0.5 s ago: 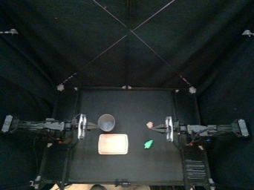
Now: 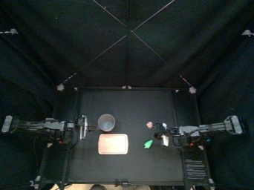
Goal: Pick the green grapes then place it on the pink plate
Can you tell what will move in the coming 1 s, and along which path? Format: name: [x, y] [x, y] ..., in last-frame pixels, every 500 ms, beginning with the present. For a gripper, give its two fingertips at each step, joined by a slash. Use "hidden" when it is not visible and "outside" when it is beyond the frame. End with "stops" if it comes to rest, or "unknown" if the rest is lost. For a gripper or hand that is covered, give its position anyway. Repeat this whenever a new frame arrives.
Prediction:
right gripper: [154, 137]/[154, 135] [152, 145]/[154, 138] [150, 149]/[147, 139]

